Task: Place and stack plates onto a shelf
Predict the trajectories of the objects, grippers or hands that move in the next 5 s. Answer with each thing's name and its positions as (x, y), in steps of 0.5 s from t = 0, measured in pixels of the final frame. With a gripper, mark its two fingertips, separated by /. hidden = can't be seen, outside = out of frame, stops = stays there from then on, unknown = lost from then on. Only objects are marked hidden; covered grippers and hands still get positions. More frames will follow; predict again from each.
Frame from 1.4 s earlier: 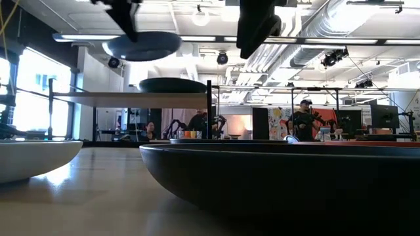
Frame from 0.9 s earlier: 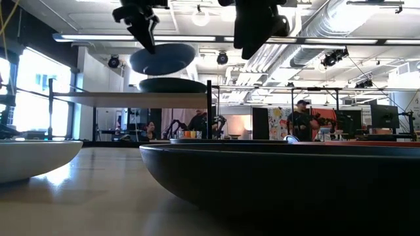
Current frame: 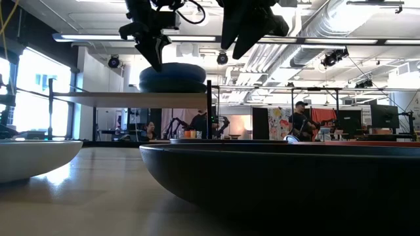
blue plate: (173, 74) (173, 77) (173, 80) stops
red plate: (373, 153) (373, 153) (373, 153) (373, 153) (373, 153) (373, 153) (373, 153) (373, 153) (373, 153) (357, 132) (331, 100)
robot's left gripper: (159, 71)/(159, 71) (158, 72)/(158, 72) (160, 71)/(158, 70) (157, 69)/(156, 69) (139, 51)/(138, 50) (123, 41)/(123, 40) stops
robot's right gripper: (226, 49)/(234, 57) (225, 49)/(234, 57) (225, 50)/(234, 57) (225, 50)/(234, 57) (267, 85)/(276, 88) (326, 108)/(335, 105) (349, 127)/(358, 122) (365, 148)/(374, 142) (372, 150)/(375, 149) (364, 133)/(364, 133) (337, 98)/(337, 98)

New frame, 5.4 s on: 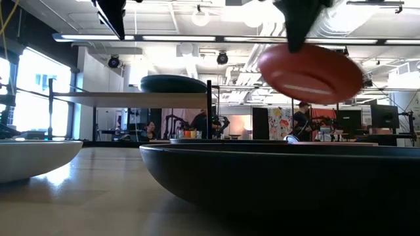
red plate: (310, 73) (261, 52) (218, 35) (199, 26) (195, 26) (196, 28) (193, 33) (187, 41) (174, 57) (169, 69) (171, 76)
robot's left gripper: (122, 40)/(122, 39) (117, 43)/(120, 40) (125, 39)/(132, 35) (147, 35)/(154, 29) (153, 44)/(160, 39) (158, 45)/(159, 44) (157, 45)/(157, 45) (155, 50)/(155, 50) (145, 62)/(145, 61) (140, 73)/(140, 73) (147, 77)/(147, 77)
robot's right gripper: (294, 54)/(294, 54) (266, 35)/(266, 35) (247, 22)/(247, 22) (234, 16)/(234, 16) (229, 18)/(229, 18) (231, 20)/(231, 20) (233, 21)/(231, 20) (243, 10)/(236, 7) outside outside (244, 2)/(243, 2)

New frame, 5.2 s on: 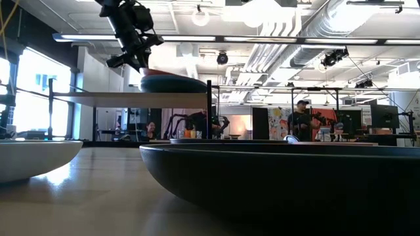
robot's left gripper: (146, 78)/(148, 77) (143, 79)/(148, 76) (136, 77)/(142, 74) (131, 66)/(135, 62) (125, 40)/(127, 34) (120, 24)/(120, 17) (120, 31)/(120, 24) (120, 31)/(121, 24) stops
robot's right gripper: (244, 2)/(243, 2) (244, 2)/(243, 2) (244, 2)/(243, 3) (244, 1)/(248, 5) (251, 23)/(258, 27) (296, 85)/(301, 83) (320, 116)/(323, 111) (317, 135)/(318, 130) (313, 142)/(316, 138) (316, 153)/(319, 149) (321, 152)/(321, 151)

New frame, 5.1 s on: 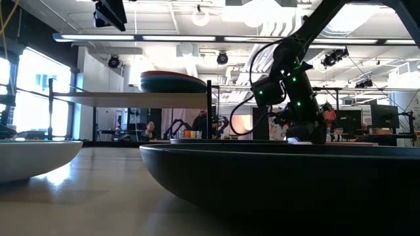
pink plate: (335, 151) (334, 130) (304, 98) (273, 66) (245, 35) (224, 22) (202, 11) (201, 10) (199, 9) (197, 7) (193, 5)
robot's left gripper: (123, 32)/(124, 25) (123, 33)/(124, 27) (123, 33)/(124, 27) (121, 34)/(123, 28) (119, 36)/(124, 31) (120, 33)/(126, 27) (116, 24)/(123, 18) (127, 25)/(135, 19) (141, 33)/(150, 27) (147, 33)/(150, 30) (147, 32)/(148, 32)
robot's right gripper: (322, 152)/(322, 152) (321, 132)/(321, 132) (293, 97)/(293, 97) (261, 60)/(261, 60) (246, 22)/(246, 22) outside outside outside outside outside outside

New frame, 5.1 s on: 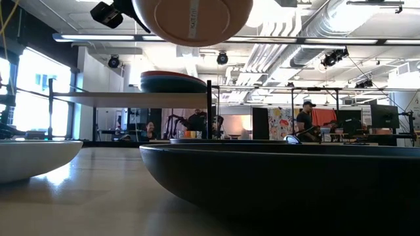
pink plate: (192, 5) (189, 16) (182, 42) (171, 62) (173, 74) (172, 79) stops
robot's left gripper: (148, 32)/(148, 32) (151, 41)/(151, 41) (148, 54)/(149, 54) (143, 65)/(143, 65) (146, 76)/(146, 76) (147, 80)/(147, 80) (145, 78)/(149, 76) (133, 74)/(138, 73) (138, 79)/(142, 78) stops
robot's right gripper: outside (254, 3)/(244, 3) (250, 12)/(241, 12) (242, 30)/(236, 29) (238, 36)/(234, 35) (234, 34)/(231, 34) (233, 34)/(231, 34) (231, 33)/(228, 33) stops

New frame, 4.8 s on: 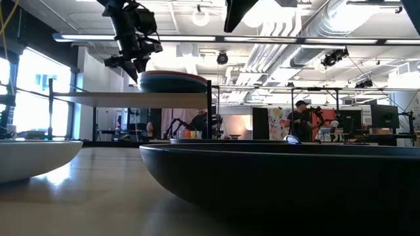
black plate: (228, 151) (228, 151) (228, 151) (228, 151) (228, 151) (228, 151) (228, 151) (228, 151) (228, 149) (218, 123) (192, 67)
robot's left gripper: (139, 83)/(143, 82) (137, 68)/(140, 66) (118, 48)/(122, 44) (111, 33)/(113, 29) (104, 26)/(108, 22) (104, 23)/(108, 19) (107, 25)/(111, 20) (109, 28)/(113, 24) stops
robot's right gripper: (228, 32)/(226, 32) (228, 32)/(226, 32) (232, 30)/(230, 34) (271, 68)/(263, 75) (294, 114)/(277, 118) (271, 124)/(256, 126) (267, 142)/(252, 142) (260, 152)/(249, 150) (260, 155)/(259, 155) (259, 118)/(259, 118) (221, 45)/(221, 45)

